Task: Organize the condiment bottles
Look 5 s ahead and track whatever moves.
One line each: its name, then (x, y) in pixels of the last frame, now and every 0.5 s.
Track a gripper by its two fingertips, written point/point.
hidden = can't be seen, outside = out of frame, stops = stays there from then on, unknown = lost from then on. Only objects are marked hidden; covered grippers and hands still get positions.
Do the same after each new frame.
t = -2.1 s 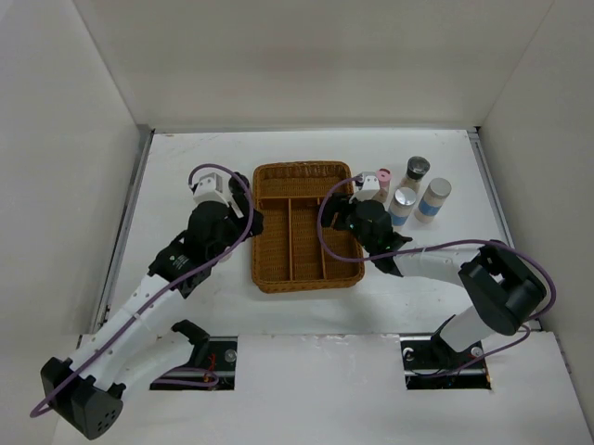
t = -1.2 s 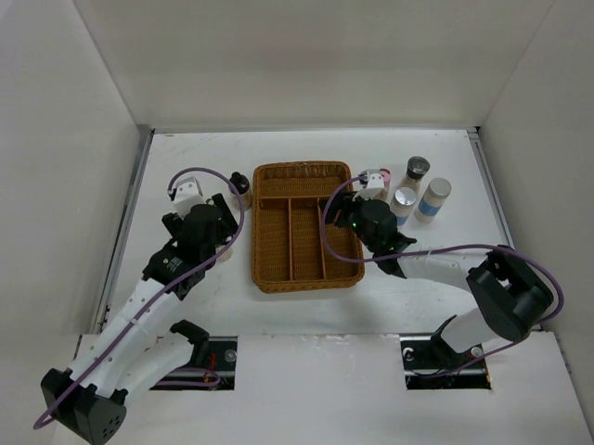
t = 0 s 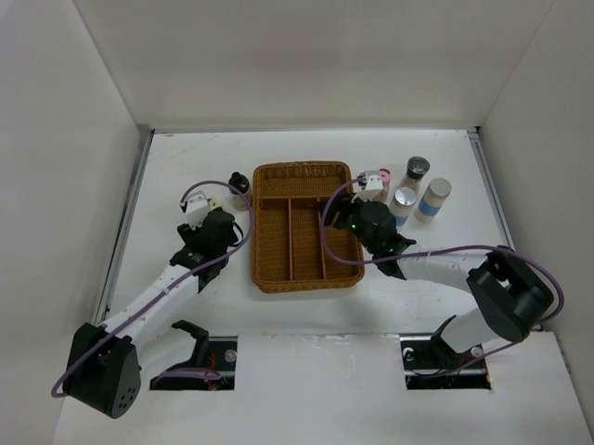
black-capped white spice bottle: hidden hidden (270, 189) (281, 178) (279, 178) (279, 178) (279, 178) (279, 178) (279, 178) hidden (279, 178)
black-capped tan spice bottle: (240, 190) (240, 190) hidden (240, 190) (240, 190) hidden hidden hidden (241, 173) (302, 163) hidden
robot's left gripper: (202, 239)/(222, 229) (209, 239)/(231, 231) (253, 178)/(276, 173) (266, 169)/(287, 165) (265, 166)/(294, 161) (231, 163)/(260, 153) (225, 188)/(251, 179) (229, 184)/(249, 177) (224, 165)/(244, 157) (290, 142)/(312, 139) (300, 164)/(320, 164)
robot's right gripper: (318, 202)/(335, 201) (321, 200)/(338, 199) (322, 200)/(339, 198) (326, 197)/(343, 197) (327, 198)/(345, 198) (328, 197)/(346, 197) (328, 197)/(346, 197) (328, 197)/(346, 197) (328, 197)/(346, 197) (345, 194)/(363, 197) (352, 190)/(369, 194)

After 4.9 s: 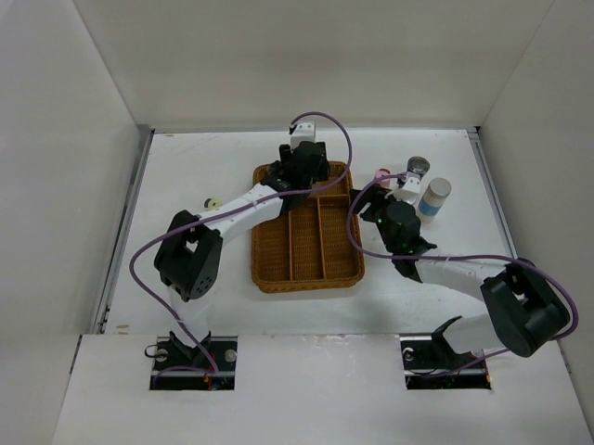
grinder with dark grey lid: (414, 174) (414, 174) (414, 174) (414, 174) hidden (414, 174) (414, 174) (414, 174) (413, 174) (411, 147) (341, 160)
robot's left gripper: (300, 166)/(320, 165) (295, 168)/(314, 167) (292, 170)/(319, 168) (299, 159)/(311, 158) (308, 255)/(311, 256) (306, 252)/(315, 255) (303, 248)/(314, 251) stops
robot's right gripper: (352, 190)/(369, 194) (352, 190)/(369, 194) (352, 190)/(370, 194) (362, 188)/(364, 188) (384, 165)/(387, 165) (409, 142)/(434, 149) (410, 154)/(437, 160) (407, 159)/(434, 165) (408, 164)/(429, 168) (413, 129)/(436, 136) (333, 138)/(355, 138)

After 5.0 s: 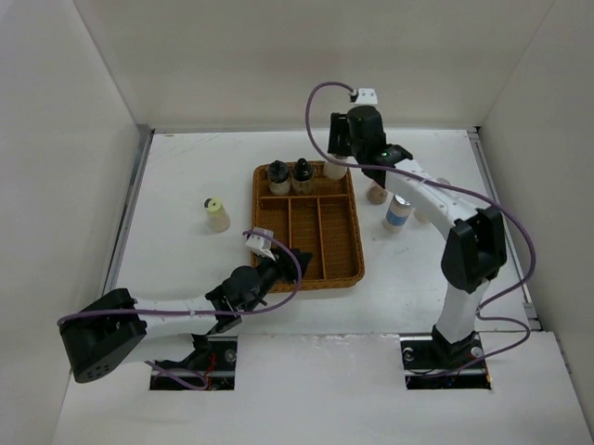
grinder with dark grey lid: (338, 161) (329, 174) stops
yellow-capped bottle: (216, 214) (216, 214) (216, 214) (216, 214) (216, 214) (216, 214) (220, 214) (227, 215) (229, 217) (230, 217) (258, 195)
robot's left gripper: (300, 249)/(311, 252) (300, 250)/(312, 253) (299, 249)/(312, 253) (301, 251)/(313, 255) (267, 200)/(279, 197) (201, 211)/(219, 199) (203, 205)/(222, 194) (208, 203)/(227, 193) (213, 207)/(231, 197) (217, 210)/(232, 203) (246, 181)/(263, 177)
robot's right gripper: (333, 138)/(355, 138) (324, 159)/(345, 158) (322, 155)/(346, 156) (350, 154)/(354, 155) (333, 200)/(334, 200) (313, 213)/(316, 213) (306, 217)/(314, 215) (306, 218)/(314, 216) (304, 219)/(314, 216) (301, 220)/(316, 216) (307, 219)/(324, 216)

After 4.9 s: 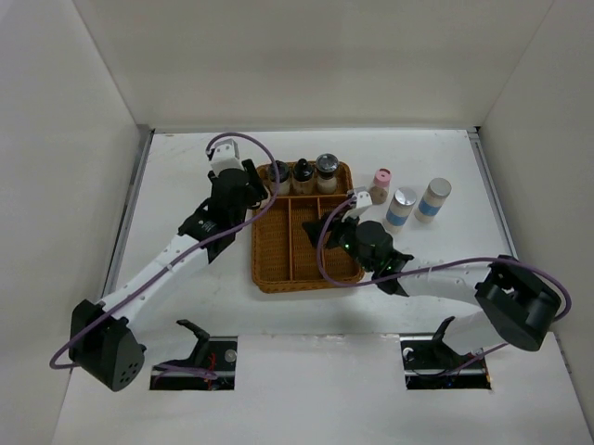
yellow-capped bottle: (255, 192) (272, 209) (276, 213) (276, 213) (276, 213) hidden (276, 213) stops
robot's left gripper: (241, 183)/(259, 179) (262, 198)/(279, 195) (264, 203)/(285, 201) (282, 162)/(297, 161) (358, 155)/(378, 158) (371, 159)/(392, 167) (374, 166)/(392, 174) (379, 169)/(398, 178) (381, 170)/(400, 178) (380, 168)/(401, 177) (375, 169)/(396, 177)
robot's right gripper: (304, 222)/(321, 217) (334, 203)/(340, 203) (346, 203)/(363, 204) (388, 198)/(389, 198) (418, 201)/(424, 206) (417, 200)/(425, 207) (413, 200)/(422, 207) (408, 201)/(417, 208) (406, 201)/(416, 208) (403, 200)/(413, 207) (399, 201)/(410, 209)

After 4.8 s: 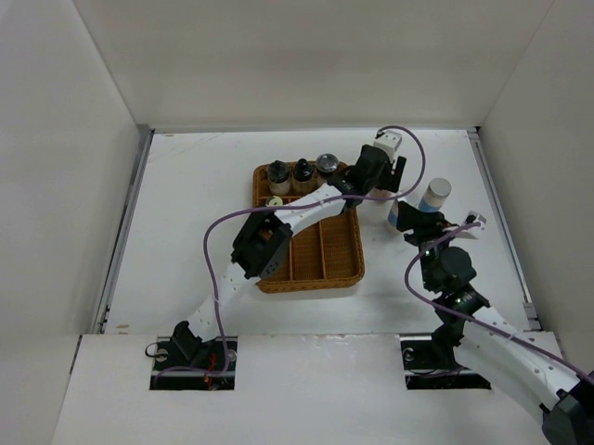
pink-capped bottle: (382, 184) (382, 184) (382, 184) (382, 184) (377, 181) (352, 180) (304, 202) (269, 236) (272, 246) stops
robot's left gripper: (378, 169)/(399, 177) (374, 170)/(395, 178) (381, 156)/(401, 163) (379, 169)/(398, 176) (379, 170)/(393, 175) (345, 132)/(361, 136) (288, 186)/(305, 188) (257, 221)/(273, 220) (264, 231)/(281, 231) (246, 230)/(276, 227) (225, 212)/(239, 205)
robot's right gripper: (401, 201)/(412, 208) (397, 202)/(408, 209) (397, 202)/(408, 209) (396, 202)/(408, 209) (396, 202)/(407, 209) (398, 199)/(409, 206) (393, 201)/(405, 208) (389, 202)/(401, 209) (386, 204)/(400, 211) (379, 201)/(392, 206) (386, 178)/(409, 187)

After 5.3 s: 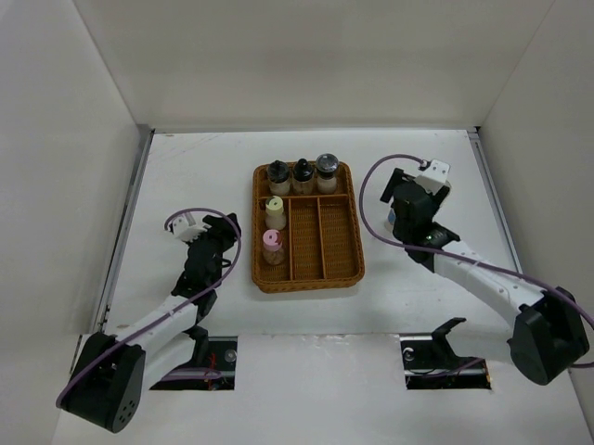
blue-label shaker with silver lid: (400, 209) (400, 209) (393, 200) (321, 190) (306, 203) stops
blue-label shaker with silver lid: (432, 199) (432, 199) (432, 199) (432, 199) (432, 199) (432, 199) (432, 199) hidden (428, 199) (414, 199) (337, 222)
robot's right gripper: (397, 182)/(425, 193) (394, 192)/(420, 201) (388, 186)/(410, 191) (315, 176)/(338, 175) (297, 192)/(318, 187) (292, 193)/(318, 187) (379, 152)/(384, 153) (435, 167)/(464, 183) (426, 182)/(452, 194) (414, 186)/(435, 193) (332, 206)/(354, 202)

